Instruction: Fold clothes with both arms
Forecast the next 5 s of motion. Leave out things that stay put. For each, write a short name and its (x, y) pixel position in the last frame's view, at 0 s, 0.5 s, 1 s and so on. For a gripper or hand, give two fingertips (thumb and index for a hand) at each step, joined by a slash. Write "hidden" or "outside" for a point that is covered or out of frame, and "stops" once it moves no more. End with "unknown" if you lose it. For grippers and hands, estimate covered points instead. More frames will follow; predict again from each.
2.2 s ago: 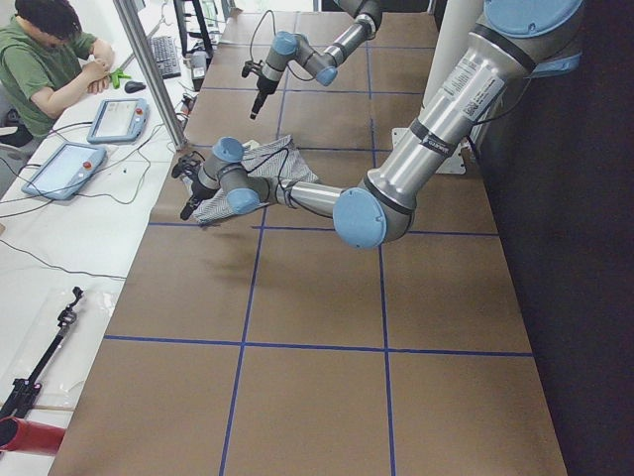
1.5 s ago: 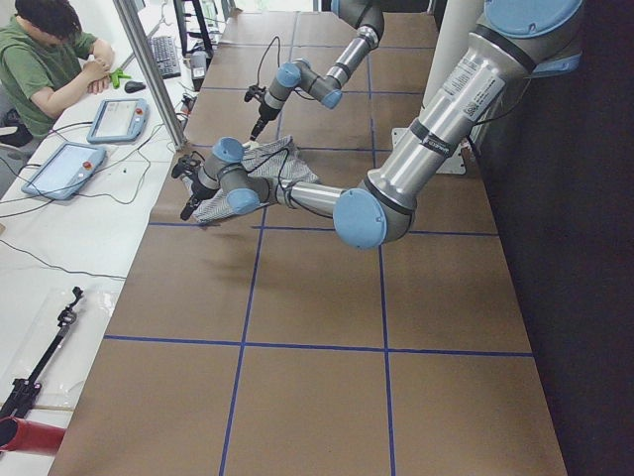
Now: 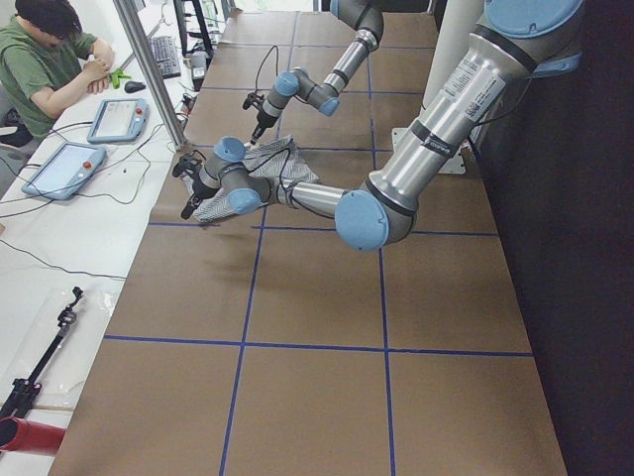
striped shirt: (252, 178) (260, 168) (269, 157) (273, 153) (274, 152) (274, 152) (274, 152) (274, 152) (277, 150) (280, 146) (284, 143)
robot's right gripper: (253, 144)/(253, 143) (262, 133)/(262, 132) (286, 124)/(286, 123) (294, 120)/(294, 120) (297, 121)/(298, 113) (314, 120)/(312, 107) (329, 130)/(321, 115) (327, 128)/(324, 123) (324, 123)/(323, 123) (328, 111)/(327, 110) (337, 117)/(333, 110)

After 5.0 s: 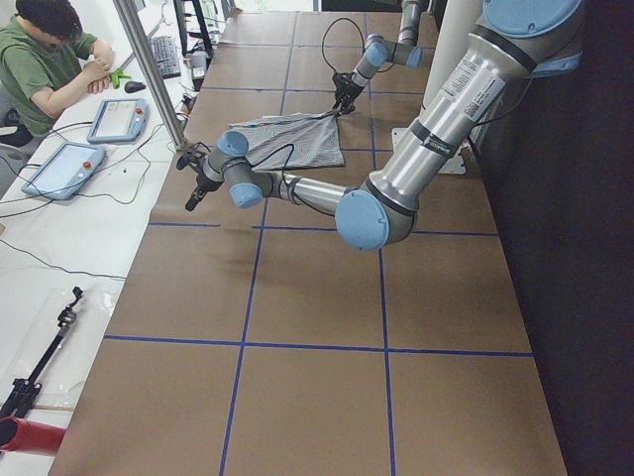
robot's left gripper: (189, 209)/(202, 192) (193, 203)/(206, 186) (211, 186)/(222, 167) (218, 183)/(228, 163) (219, 184)/(229, 164) (220, 184)/(230, 164) (221, 183)/(231, 163) (221, 182)/(232, 162) (221, 180)/(232, 160) (221, 172)/(232, 153) (220, 168)/(232, 149)
robot's right gripper: (336, 117)/(333, 110) (318, 112)/(312, 98) (302, 115)/(298, 99) (302, 118)/(297, 101) (306, 119)/(300, 103) (309, 120)/(303, 103) (306, 114)/(299, 98) (301, 104)/(294, 87) (293, 100)/(287, 84) (281, 109)/(277, 94) (285, 117)/(281, 102)

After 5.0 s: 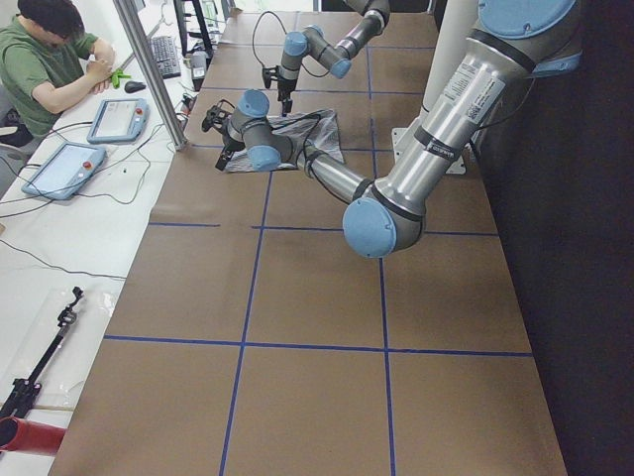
robot's right gripper: (286, 117)/(282, 102) (307, 120)/(303, 112) (311, 120)/(309, 115) (310, 117)/(309, 116) (304, 108)/(304, 108) (308, 105)/(308, 104) (298, 104)/(294, 91) (275, 109)/(272, 94) (272, 115)/(269, 99) (272, 113)/(269, 97) (267, 98)/(263, 82)

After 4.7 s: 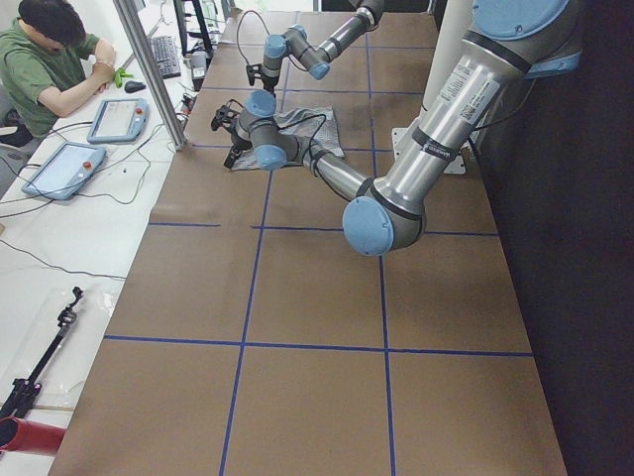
robot's left gripper: (228, 166)/(240, 148) (234, 162)/(246, 143) (273, 148)/(279, 127) (320, 151)/(319, 129) (337, 157)/(333, 145) (340, 162)/(336, 152) (341, 159)/(337, 150) (340, 157)/(338, 152) (339, 155)/(339, 154) (337, 154)/(336, 153) (332, 153)/(332, 153)
robot's right gripper: (270, 106)/(266, 91) (264, 94)/(261, 80) (270, 85)/(270, 75) (290, 75)/(295, 72) (293, 72)/(298, 71) (294, 73)/(299, 71) (294, 73)/(299, 71) (294, 73)/(299, 71) (294, 74)/(300, 73) (307, 91)/(314, 90) (317, 108)/(326, 103)

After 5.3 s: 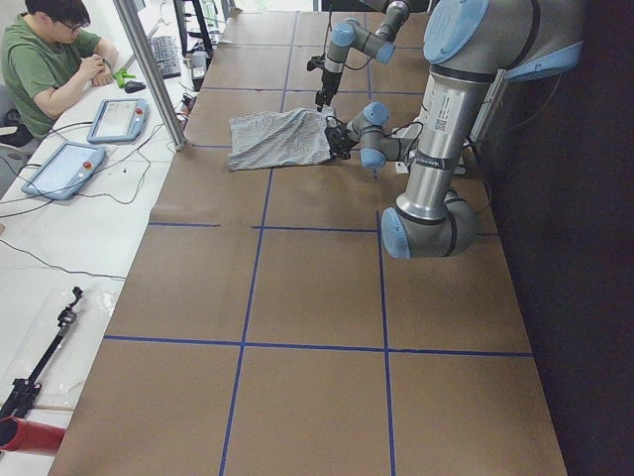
striped shirt: (282, 139) (282, 139) (282, 139) (281, 139) (281, 139) (281, 139) (281, 139) (281, 139) (281, 139) (283, 139) (296, 137)
robot's left gripper: (331, 152)/(331, 152) (330, 153)/(330, 152) (329, 151)/(329, 151) (329, 151)/(329, 150) (329, 151)/(329, 150) (329, 150)/(329, 149) (329, 149)/(329, 149) (329, 149)/(329, 149) (329, 149)/(329, 149) (329, 146)/(329, 145) (339, 118)/(339, 118)
robot's right gripper: (320, 112)/(327, 106) (319, 116)/(325, 109) (317, 119)/(322, 112) (316, 121)/(322, 115) (317, 122)/(323, 116) (318, 123)/(323, 117) (318, 124)/(323, 119) (319, 123)/(321, 120) (319, 121)/(319, 120) (319, 117)/(320, 116) (331, 93)/(331, 93)

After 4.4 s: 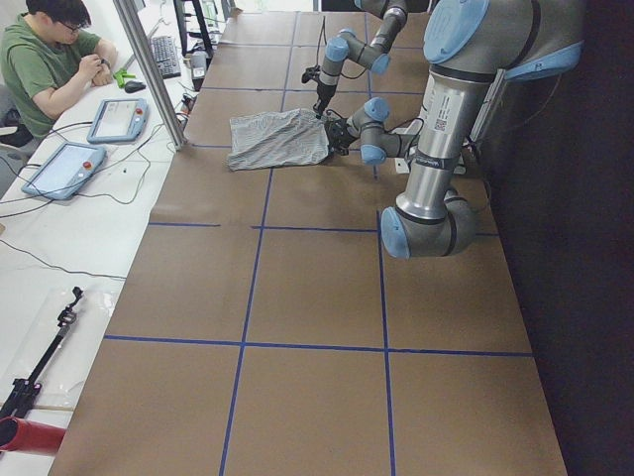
striped shirt: (281, 139) (294, 137) (307, 135) (315, 134) (313, 136) (311, 138) (306, 140) stops
hand on the left: (94, 56)/(101, 59) (94, 56)/(101, 59) (95, 56)/(102, 59) (91, 64)/(98, 66) (80, 87)/(86, 87) (71, 104)/(77, 103) (70, 106)/(76, 107) (75, 84)/(82, 87) (80, 63)/(88, 67) (87, 52)/(95, 57) (97, 55)/(104, 59)
robot's left gripper: (329, 147)/(329, 147) (336, 123)/(336, 123) (352, 103)/(352, 102) (332, 113)/(332, 112) (303, 116)/(303, 115) (288, 127)/(288, 126) (286, 138)/(285, 138) (286, 146)/(285, 141) (279, 156)/(283, 138) (272, 161)/(277, 142) (272, 162)/(276, 142)
robot's right gripper: (319, 118)/(319, 118) (328, 97)/(328, 97) (345, 82)/(345, 82) (341, 92)/(341, 92) (331, 105)/(331, 104) (315, 107)/(316, 106) (297, 111)/(298, 111) (294, 113)/(297, 110) (291, 115)/(298, 104) (305, 127)/(307, 113) (312, 133)/(312, 117)

